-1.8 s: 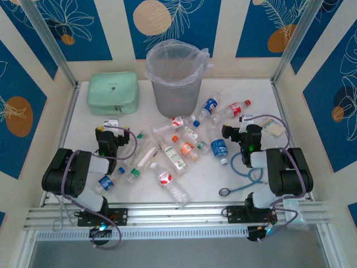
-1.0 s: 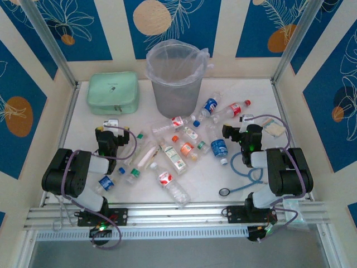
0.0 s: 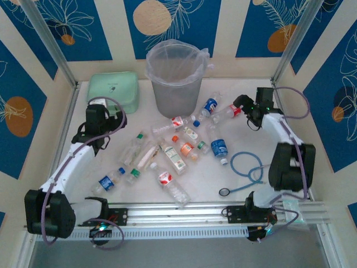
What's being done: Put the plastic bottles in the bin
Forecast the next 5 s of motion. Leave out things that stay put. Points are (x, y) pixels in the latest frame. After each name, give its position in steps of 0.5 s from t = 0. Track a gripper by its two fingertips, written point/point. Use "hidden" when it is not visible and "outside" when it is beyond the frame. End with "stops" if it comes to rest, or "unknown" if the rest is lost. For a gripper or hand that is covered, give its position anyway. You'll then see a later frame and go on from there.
red-capped cola bottle: (229, 113) (230, 113) (237, 109) (239, 73) (199, 44) (175, 60) (175, 67) (179, 85) stops
square clear bottle with green neck label: (132, 149) (132, 149) (132, 149) (132, 149) (132, 149) (132, 149) (132, 149) (132, 149) (132, 148) (131, 140) (122, 104)
robot's left gripper: (100, 117)/(119, 111) (111, 123)/(128, 117) (116, 123)/(132, 116) (122, 121)/(137, 116) (129, 126)/(145, 125) (127, 132)/(141, 130) (124, 138)/(140, 136) (121, 142)/(139, 141) (125, 145)/(140, 145) (128, 143)/(136, 143) (113, 102)/(122, 102)
robot's right gripper: (244, 100)/(257, 114) (233, 107)/(240, 117) (242, 104)/(247, 111) (247, 69)/(253, 75) (195, 33)/(204, 34) (176, 63)/(183, 62) (172, 65)/(187, 63) (177, 55)/(198, 52) (228, 79)/(246, 87) (223, 121)/(237, 131) (229, 127)/(242, 137)

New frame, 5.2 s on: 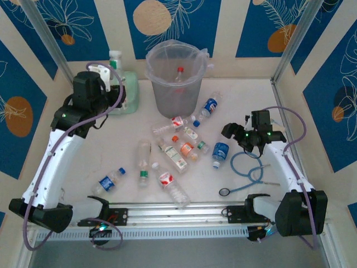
square clear bottle with green neck label: (118, 83) (141, 60) (159, 38) (177, 57) (180, 69) (180, 84) (181, 88) stops
blue-label bottle with white cap: (222, 147) (222, 147) (222, 147) (222, 147) (222, 147) (222, 147) (222, 147) (222, 147) (222, 147) (224, 146) (230, 124)
robot's left gripper: (110, 84)/(119, 84) (133, 64)/(141, 65) (153, 42)/(160, 42) (174, 57)/(180, 59) (176, 69)/(184, 72) (173, 68)/(187, 73) (169, 61)/(187, 68) (155, 52)/(177, 60) (129, 117)/(149, 119) (133, 139)/(150, 137) (133, 139)/(151, 135)
robot's right gripper: (229, 129)/(243, 139) (226, 139)/(244, 148) (227, 138)/(246, 147) (232, 136)/(250, 146) (230, 140)/(248, 150) (232, 140)/(250, 151) (231, 141)/(248, 151) (225, 142)/(240, 152) (224, 140)/(237, 148) (227, 139)/(234, 145) (235, 122)/(242, 127)

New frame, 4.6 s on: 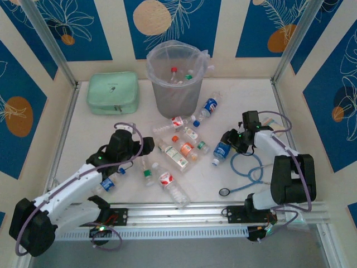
blue-label bottle with white cap: (224, 146) (232, 118) (230, 89) (212, 59) (187, 58) (172, 69) (172, 79) (169, 90) stops
clear bottle with green neck band: (144, 161) (144, 161) (144, 161) (144, 161) (144, 161) (144, 161) (144, 161) (145, 161) (145, 162) (145, 158) (143, 143)
robot's left gripper: (134, 139)/(151, 136) (133, 139)/(150, 135) (132, 142)/(150, 138) (133, 144)/(151, 141) (136, 146)/(153, 142) (135, 148)/(153, 145) (135, 152)/(153, 148) (137, 154)/(155, 150) (140, 156)/(156, 153) (140, 154)/(150, 153) (138, 135)/(148, 135)
robot's right gripper: (228, 139)/(235, 144) (239, 115)/(245, 120) (243, 80)/(249, 84) (217, 51)/(223, 53) (183, 47)/(189, 48) (175, 66)/(180, 66) (171, 72)/(182, 73) (176, 60)/(192, 61) (209, 50)/(228, 55) (230, 98)/(247, 106) (222, 131)/(231, 144)

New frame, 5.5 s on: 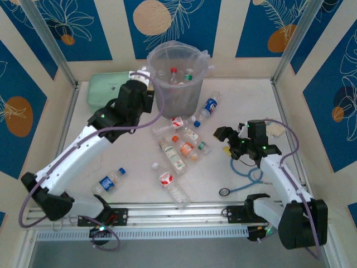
clear bottle with green neck band: (143, 94) (163, 58) (167, 68) (171, 78) (174, 88) (174, 90) (174, 92) stops
robot's left gripper: (136, 85)/(148, 87) (157, 50)/(167, 53) (161, 42)/(171, 44) (165, 59)/(173, 60) (162, 59)/(179, 63) (155, 48)/(176, 54) (131, 70)/(154, 77) (112, 137)/(134, 136) (97, 163)/(118, 153) (94, 180)/(114, 169) (100, 186)/(122, 178)
robot's right gripper: (218, 130)/(228, 144) (221, 134)/(231, 147) (221, 136)/(231, 149) (221, 138)/(232, 150) (222, 139)/(232, 151) (221, 140)/(233, 152) (223, 130)/(235, 143) (220, 112)/(233, 125) (225, 117)/(237, 130) (229, 118)/(240, 132) (230, 117)/(241, 131)

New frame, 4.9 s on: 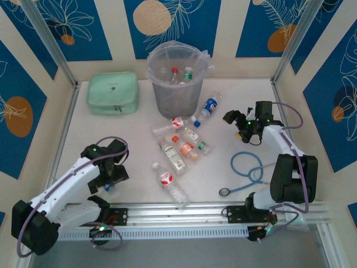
small blue-capped water bottle: (108, 182) (109, 180) (109, 169) (108, 166) (108, 162) (108, 162) (109, 160) (113, 151) (113, 151) (113, 149) (109, 116)
robot's left gripper: (100, 185)/(121, 176) (104, 183)/(125, 176) (110, 165)/(131, 161) (105, 163)/(120, 147) (108, 162)/(114, 142) (107, 167)/(109, 152) (105, 160)/(109, 147) (100, 123)/(112, 110) (109, 149)/(121, 133) (113, 152)/(120, 140) (107, 118)/(112, 110)
robot's right gripper: (229, 117)/(241, 131) (230, 117)/(241, 131) (231, 117)/(242, 131) (231, 118)/(242, 132) (234, 121)/(245, 135) (235, 122)/(246, 136) (235, 122)/(247, 136) (243, 119)/(253, 134) (247, 120)/(258, 135) (246, 124)/(258, 138) (246, 125)/(256, 140)

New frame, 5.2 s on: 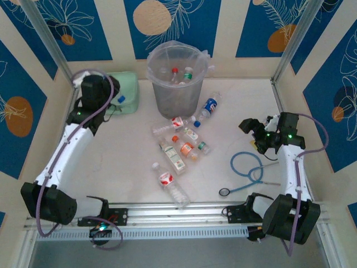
small blue-capped water bottle: (107, 95) (141, 79) (176, 63) (181, 85) (185, 97) stops
blue-capped Pepsi bottle: (209, 108) (209, 108) (209, 108) (209, 108) (209, 108) (209, 108) (209, 108) (209, 109) (212, 104) (219, 89) (226, 74)
robot's left gripper: (104, 85)/(111, 77) (152, 37)/(160, 34) (174, 61)/(182, 61) (171, 71)/(188, 72) (167, 60)/(185, 61) (138, 99)/(158, 100) (129, 143)/(147, 139) (130, 147)/(147, 141) (127, 148)/(143, 142) (125, 148)/(141, 141) (131, 149)/(147, 142)
robot's right gripper: (246, 125)/(257, 140) (245, 126)/(257, 141) (246, 128)/(257, 143) (245, 128)/(257, 143) (245, 128)/(256, 143) (231, 117)/(243, 130) (214, 103)/(223, 114) (210, 100)/(218, 111) (213, 102)/(219, 110) (233, 103)/(237, 110) (244, 80)/(248, 85)

